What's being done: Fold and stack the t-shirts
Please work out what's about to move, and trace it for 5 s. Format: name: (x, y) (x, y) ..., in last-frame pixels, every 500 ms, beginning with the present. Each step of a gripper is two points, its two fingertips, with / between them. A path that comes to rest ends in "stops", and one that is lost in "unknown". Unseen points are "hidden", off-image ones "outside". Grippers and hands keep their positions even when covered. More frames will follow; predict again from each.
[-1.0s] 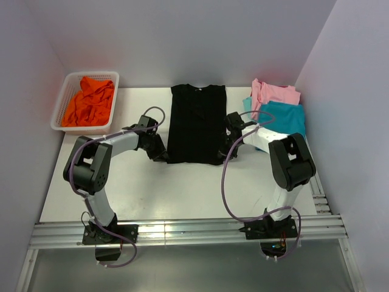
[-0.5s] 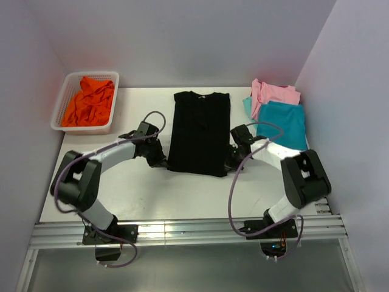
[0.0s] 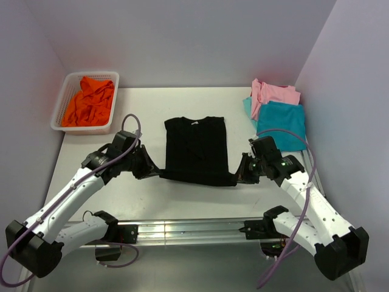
black t-shirt: (197, 151) (196, 144) (195, 138) (194, 137) (194, 137) (195, 137) (197, 136) (223, 126) (256, 119) (260, 112) (270, 113)
left gripper: (162, 172)/(160, 175) (166, 143)/(160, 148) (170, 110)/(155, 120) (160, 111)/(144, 123) (155, 122)/(139, 134) (150, 132)/(133, 145) (146, 141)/(128, 154) (146, 152)/(130, 164) (147, 156)/(131, 168) (147, 156)/(131, 168) (150, 158)/(133, 170)
right gripper: (234, 177)/(236, 181) (229, 150)/(235, 154) (214, 116)/(232, 122) (223, 124)/(240, 134) (218, 133)/(234, 143) (216, 131)/(228, 140) (222, 127)/(225, 132) (242, 105)/(245, 109) (275, 95)/(278, 100) (275, 88)/(278, 92) (289, 88)/(297, 100)

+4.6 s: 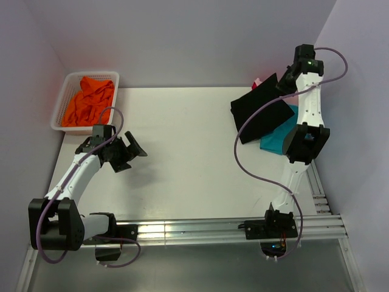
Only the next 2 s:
black t-shirt: (261, 110) (273, 114) (277, 117) stops
left gripper: (147, 156)/(131, 168) (151, 159)/(134, 170) (148, 150)/(130, 161) (132, 106)/(114, 120) (119, 78)/(102, 92)
right gripper: (277, 86)/(280, 91) (294, 89)/(303, 103) (301, 94)/(313, 113) (263, 112)/(280, 125) (243, 153)/(259, 161)

